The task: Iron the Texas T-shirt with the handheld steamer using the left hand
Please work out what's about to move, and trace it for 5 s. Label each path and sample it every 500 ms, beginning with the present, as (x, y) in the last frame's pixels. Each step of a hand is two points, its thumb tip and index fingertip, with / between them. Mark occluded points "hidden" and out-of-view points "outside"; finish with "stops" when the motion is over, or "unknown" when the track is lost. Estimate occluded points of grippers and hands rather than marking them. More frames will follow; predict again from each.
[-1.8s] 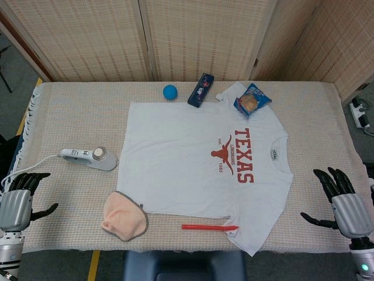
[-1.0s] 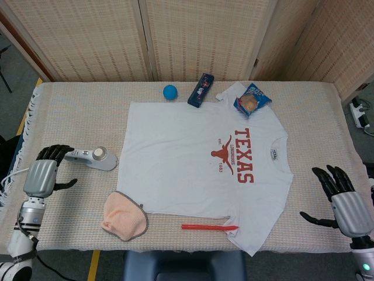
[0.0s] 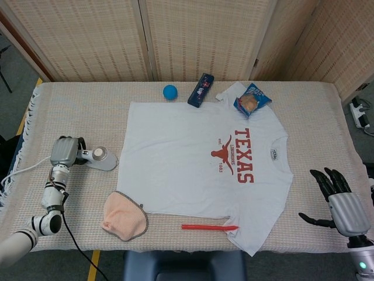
white handheld steamer: (93, 159) (100, 157) (114, 156) (119, 144) (126, 143) (156, 160) (172, 169) (161, 164) (130, 152) (131, 154) (162, 174)
left hand: (86, 160)/(85, 148) (93, 160)/(91, 149) (106, 161)/(105, 149) (108, 149)/(108, 136) (114, 147)/(114, 134) (144, 163)/(146, 150) (163, 170)/(166, 157) (154, 164)/(157, 152) (124, 153)/(125, 142) (123, 156)/(124, 144) (151, 173)/(156, 161)
right hand: (299, 214)/(310, 171) (278, 220)/(279, 184) (260, 223)/(252, 195) (254, 223)/(244, 199) stops

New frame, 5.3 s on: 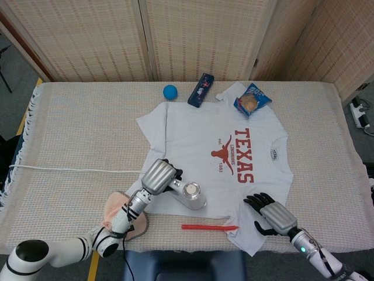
white handheld steamer: (185, 191) (167, 180) (138, 163) (111, 150) (133, 152) (146, 159) (127, 157) (105, 155) (122, 173) (123, 185) (102, 174)
left hand: (173, 188)/(180, 178) (158, 178)/(164, 167) (130, 163)/(132, 152) (103, 152)/(103, 141) (123, 154)/(125, 141) (138, 159)/(141, 147) (121, 158)/(123, 146) (97, 157)/(98, 145) (112, 173)/(116, 162) (113, 185)/(119, 173) (92, 175)/(95, 163)

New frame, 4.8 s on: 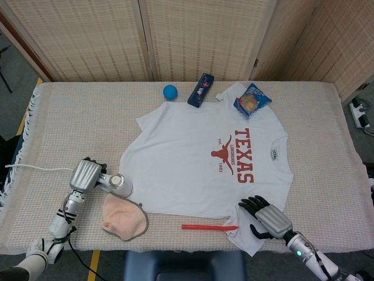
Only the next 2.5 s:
white handheld steamer: (110, 183) (90, 161) (78, 155) (79, 157) stops
left hand: (100, 183)/(105, 172) (79, 163)/(79, 151) (70, 159)/(67, 147) (73, 161)/(63, 130) (65, 167)/(52, 133) (41, 187)/(30, 164)
right hand: (251, 225)/(238, 204) (252, 224)/(240, 203) (254, 222)/(242, 201) (255, 221)/(243, 199) (264, 214)/(254, 189) (288, 202)/(285, 169)

